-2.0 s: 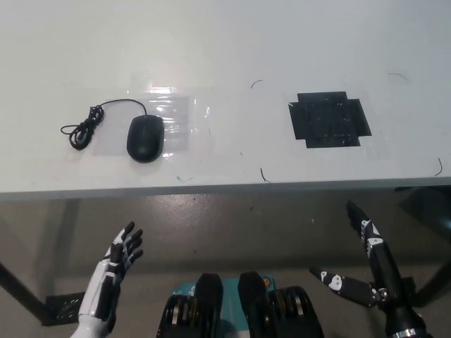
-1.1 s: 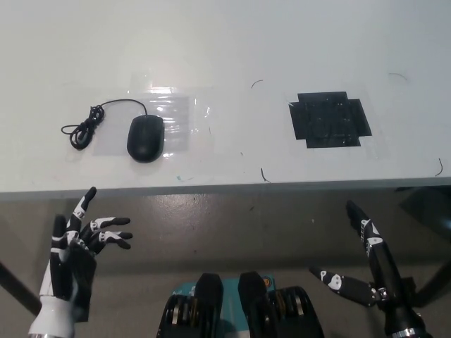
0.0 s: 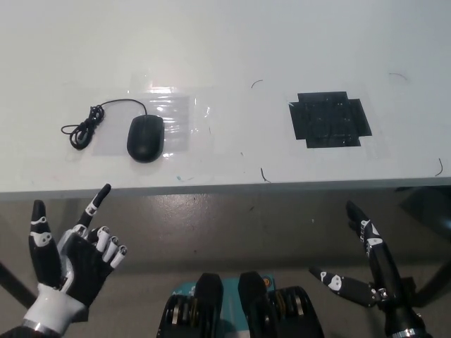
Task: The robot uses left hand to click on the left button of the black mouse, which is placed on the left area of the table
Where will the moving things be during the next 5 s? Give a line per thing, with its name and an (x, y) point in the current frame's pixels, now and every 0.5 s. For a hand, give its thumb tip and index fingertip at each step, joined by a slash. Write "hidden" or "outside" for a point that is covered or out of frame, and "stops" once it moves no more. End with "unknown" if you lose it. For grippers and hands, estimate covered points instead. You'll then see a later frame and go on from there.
left robot hand: (39, 201)/(108, 186) (36, 190)/(118, 175) (28, 187)/(111, 170) (33, 186)/(118, 171) (33, 182)/(120, 169) (25, 162)/(109, 156) (10, 105)/(86, 115) (16, 0)/(88, 18) (104, 24)/(113, 68) (139, 69)/(123, 105) (162, 55)/(137, 84)
right robot hand: (311, 269)/(349, 203) (311, 265)/(348, 197) (310, 264)/(348, 196) (310, 263)/(348, 195) (310, 261)/(348, 193) (309, 259)/(348, 190) (309, 259)/(348, 190) (310, 263)/(348, 195) (310, 264)/(349, 196) (313, 263)/(351, 194) (314, 262)/(351, 191)

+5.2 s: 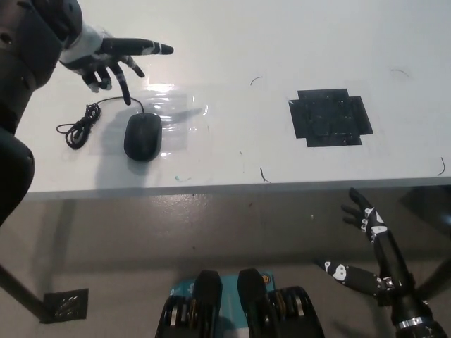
left robot hand: (172, 50)/(143, 76) (159, 63)/(126, 91) (172, 84)/(137, 106) (173, 99)/(138, 124) (173, 101)/(140, 125) (172, 101)/(137, 120) (170, 105)/(136, 124) (170, 107)/(138, 129) (168, 83)/(140, 105) (148, 81)/(123, 113) (129, 88)/(106, 130)
right robot hand: (315, 261)/(352, 189) (315, 261)/(352, 189) (314, 261)/(351, 189) (313, 262)/(348, 189) (313, 262)/(348, 189) (313, 262)/(347, 190) (312, 262)/(345, 191) (311, 262)/(343, 191) (311, 262)/(342, 193) (312, 273)/(342, 205) (314, 287)/(343, 220)

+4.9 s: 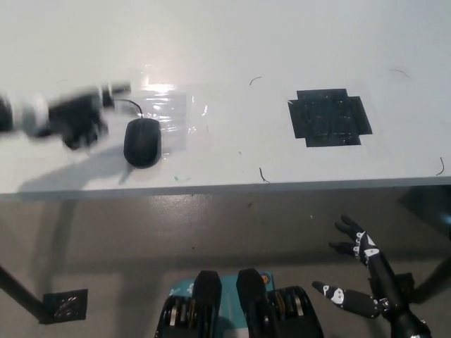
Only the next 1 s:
left robot hand: (129, 88)/(106, 130) outside (199, 323)/(190, 337)
right robot hand: (314, 284)/(343, 217) (315, 300)/(344, 232) (316, 310)/(344, 242)

